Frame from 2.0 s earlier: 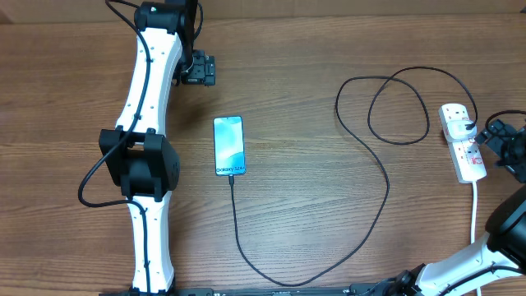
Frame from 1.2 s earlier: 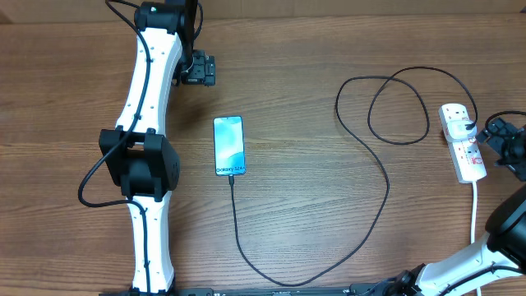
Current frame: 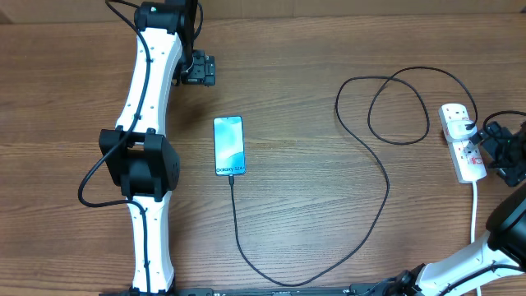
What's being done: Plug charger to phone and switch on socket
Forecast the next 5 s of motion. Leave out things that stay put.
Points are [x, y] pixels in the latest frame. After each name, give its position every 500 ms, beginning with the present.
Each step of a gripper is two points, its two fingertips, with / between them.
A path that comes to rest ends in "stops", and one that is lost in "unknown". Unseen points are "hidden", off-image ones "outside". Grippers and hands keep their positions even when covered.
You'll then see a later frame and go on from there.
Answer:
robot's right gripper: [474, 142]/[501, 171] [480, 141]/[507, 171] [479, 141]/[504, 171] [478, 141]/[503, 171] [476, 141]/[500, 171] [476, 141]/[500, 172] [479, 139]/[502, 170] [493, 142]/[510, 176] [480, 141]/[499, 173] stops

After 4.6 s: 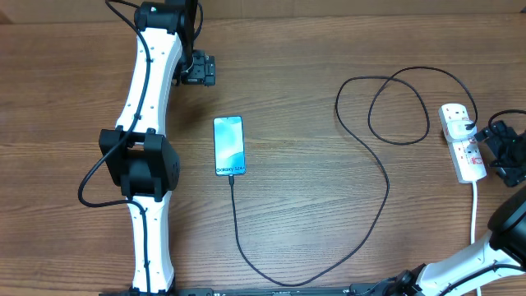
robot's right gripper: [478, 139]/[500, 171] [477, 141]/[499, 172] [479, 141]/[503, 173] [479, 142]/[502, 173] [475, 140]/[497, 171] [474, 141]/[496, 172] [473, 143]/[495, 174] [468, 145]/[492, 173] [466, 147]/[490, 174] [474, 132]/[497, 159] [456, 127]/[483, 156]

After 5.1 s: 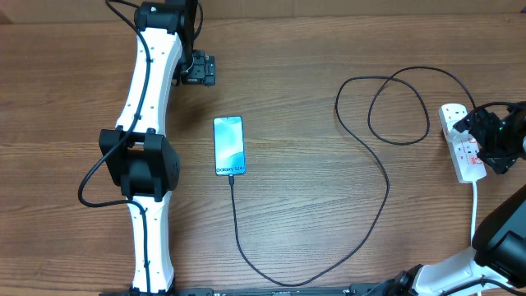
robot's left gripper: [166, 85]/[205, 85] [166, 85]/[205, 85] [166, 85]/[205, 85] [166, 85]/[205, 84] [131, 48]/[182, 44] [87, 49]/[151, 41] [37, 60]/[104, 43] [59, 116]/[121, 101] [90, 177]/[145, 164] [106, 206]/[156, 193] [133, 147]/[177, 140]

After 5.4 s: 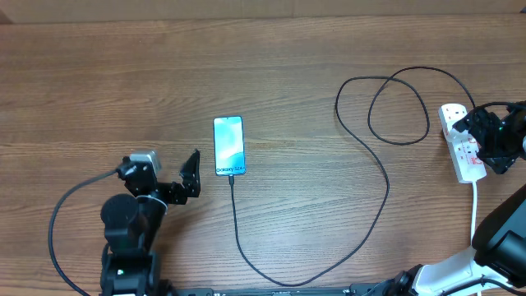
robot's left gripper: [153, 154]/[193, 154] [155, 164]/[195, 166] [150, 178]/[190, 176] [141, 175]/[183, 173] stops
robot's right gripper: [455, 127]/[482, 156] [456, 127]/[482, 156] [456, 127]/[482, 156] [455, 127]/[482, 156] [455, 127]/[482, 156] [456, 127]/[482, 156] [455, 127]/[482, 156] [462, 114]/[491, 142] [434, 84]/[474, 104] [407, 106]/[449, 121] [382, 146]/[419, 158]

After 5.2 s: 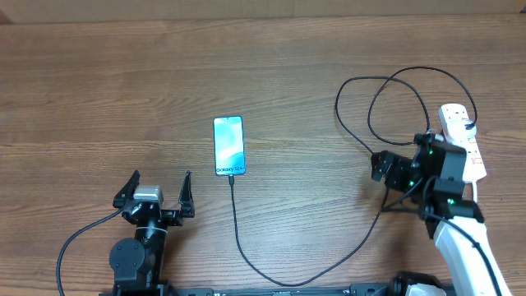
robot's right gripper: [374, 158]/[409, 169] [371, 152]/[404, 160] [364, 166]/[397, 170] [365, 171]/[398, 174] [368, 176]/[403, 180] [359, 176]/[397, 169] [362, 173]/[403, 162] [361, 174]/[403, 161] [366, 171]/[409, 161] stops

